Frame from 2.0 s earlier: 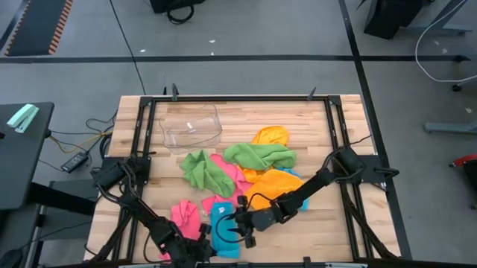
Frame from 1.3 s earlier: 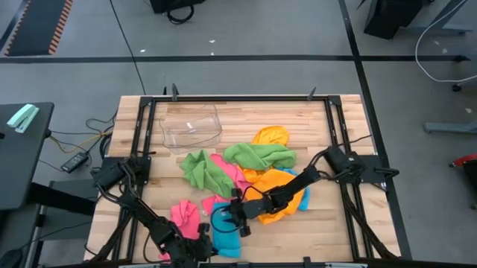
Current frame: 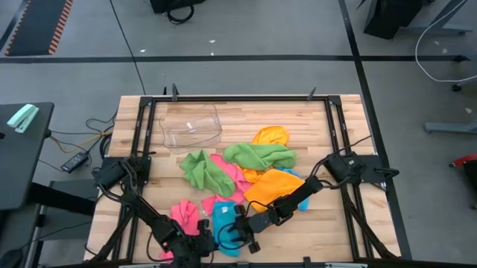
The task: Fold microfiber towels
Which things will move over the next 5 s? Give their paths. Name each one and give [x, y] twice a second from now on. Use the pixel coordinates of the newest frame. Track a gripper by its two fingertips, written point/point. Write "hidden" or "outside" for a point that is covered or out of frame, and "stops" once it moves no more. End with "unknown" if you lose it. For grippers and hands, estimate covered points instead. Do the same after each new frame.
blue microfiber towel: [226, 229] [226, 229] [226, 229] [226, 229] [226, 229] [226, 226] [224, 221] [222, 216] stops
robot's left gripper: [219, 248]/[219, 249] [219, 251]/[219, 252] [220, 248]/[219, 249] [219, 248]/[219, 249] [219, 249]/[219, 250] [223, 239]/[223, 239] [218, 220]/[218, 220] [216, 208]/[217, 209] stops
robot's right gripper: [231, 240]/[228, 231] [225, 233]/[222, 223] [215, 217]/[213, 208] [218, 217]/[216, 209] [229, 229]/[225, 220] [239, 224]/[235, 214] [238, 223]/[235, 213] [235, 229]/[232, 219] [224, 233]/[222, 223] [222, 230]/[220, 219] [218, 223]/[216, 210]

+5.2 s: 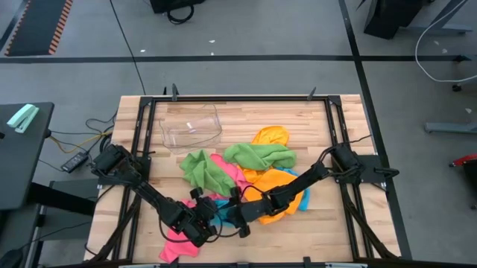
blue microfiber towel: [223, 214] [224, 213] [226, 213] [225, 214] [225, 216] [224, 217] [224, 218] [224, 217] [223, 220] [222, 229] [221, 234]
green microfiber towel: [206, 173] [206, 173] [206, 173] [206, 174] [206, 174] [206, 174] [206, 174] [206, 174] [206, 175] [209, 182] [210, 185]
pink microfiber towel: [227, 185] [227, 185] [227, 185] [227, 185] [227, 185] [227, 185] [227, 185] [227, 185] [227, 187] [228, 194] [229, 198]
robot's left gripper: [218, 206]/[218, 207] [215, 210]/[216, 211] [212, 211]/[213, 215] [222, 211]/[223, 216] [216, 214]/[219, 225] [215, 219]/[217, 230] [216, 221]/[216, 232] [221, 211]/[223, 220] [220, 216]/[221, 225] [223, 227]/[222, 237] [221, 230]/[220, 242]
robot's right gripper: [223, 220]/[221, 208] [228, 218]/[227, 207] [230, 218]/[229, 207] [230, 218]/[228, 207] [230, 219]/[229, 208] [229, 219]/[227, 206] [231, 229]/[227, 217] [230, 230]/[227, 217] [232, 231]/[228, 218] [239, 239]/[236, 226] [238, 239]/[236, 226]

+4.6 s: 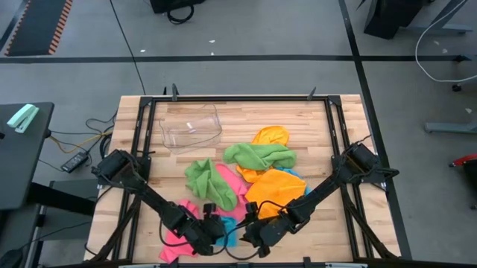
robot's left gripper: [223, 227]/[222, 237] [221, 231]/[219, 242] [222, 229]/[220, 240] [223, 226]/[221, 237] [223, 226]/[222, 236] [223, 226]/[221, 236] [224, 222]/[223, 232] [221, 232]/[218, 242] [222, 236]/[220, 246] [226, 236]/[226, 245] [231, 240]/[232, 247]
robot's right gripper: [240, 239]/[237, 226] [237, 239]/[234, 226] [237, 238]/[234, 225] [237, 237]/[234, 224] [237, 237]/[234, 224] [237, 237]/[234, 224] [242, 231]/[240, 219] [246, 238]/[241, 226] [249, 239]/[243, 231] [251, 243]/[243, 237] [257, 252]/[248, 248]

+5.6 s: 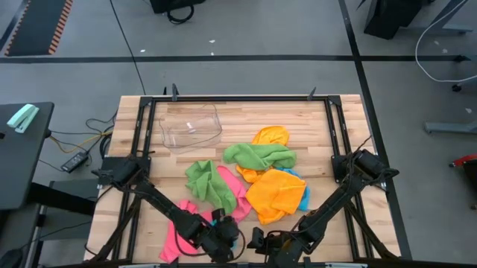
robot's left gripper: [236, 233]/[237, 240] [225, 239]/[226, 248] [218, 231]/[220, 239] [219, 232]/[221, 240] [220, 233]/[222, 240] [223, 237]/[224, 246] [219, 232]/[220, 240] [218, 223]/[219, 230] stops
robot's right gripper: [255, 252]/[247, 247] [250, 248]/[242, 242] [248, 240]/[239, 233] [248, 240]/[239, 232] [248, 241]/[238, 231] [248, 241]/[238, 231] [244, 238]/[234, 231] [238, 232]/[229, 231] [235, 232]/[226, 232] [235, 234]/[226, 234] [233, 235]/[230, 235]

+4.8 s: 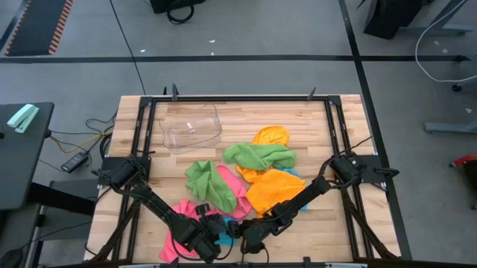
blue microfiber towel: [224, 231] [226, 231] [228, 231] [228, 229] [229, 227] [230, 226] [230, 227] [231, 227] [231, 227] [229, 223] [228, 216]
robot's left gripper: [218, 222]/[219, 229] [220, 234]/[221, 242] [223, 234]/[225, 246] [222, 234]/[223, 244] [225, 222]/[227, 240] [225, 214]/[228, 231] [225, 215]/[228, 229] [226, 221]/[228, 232] [226, 225]/[227, 232] [224, 225]/[225, 228] [219, 213]/[220, 216]
robot's right gripper: [234, 234]/[228, 234] [234, 235]/[233, 234] [235, 237]/[233, 236] [238, 234]/[236, 232] [236, 232]/[234, 230] [232, 226]/[231, 225] [233, 230]/[231, 229] [233, 234]/[231, 232] [234, 235]/[232, 232] [245, 233]/[239, 224] [255, 223]/[248, 213]

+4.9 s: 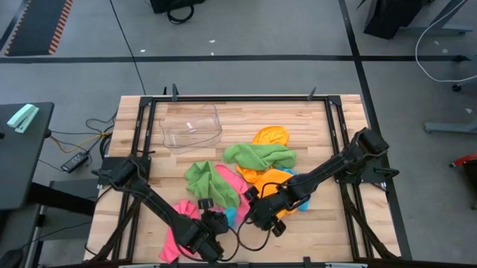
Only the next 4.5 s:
blue microfiber towel: [227, 218] [231, 207] [221, 190] [214, 176] [207, 167] [204, 156] [203, 141] [205, 127] [205, 125] [196, 132]
robot's left gripper: [219, 216]/[220, 219] [224, 201]/[224, 204] [216, 187]/[216, 189] [208, 174]/[209, 177] [200, 162]/[200, 165] [200, 158]/[198, 160] [197, 134]/[196, 135] [203, 118]/[202, 120] [207, 119]/[205, 121] [190, 130]/[188, 131]
robot's right gripper: [255, 224]/[248, 215] [248, 203]/[242, 193] [247, 195]/[242, 185] [249, 207]/[243, 197] [251, 205]/[246, 194] [252, 212]/[246, 202] [251, 212]/[246, 202] [251, 207]/[246, 197] stops

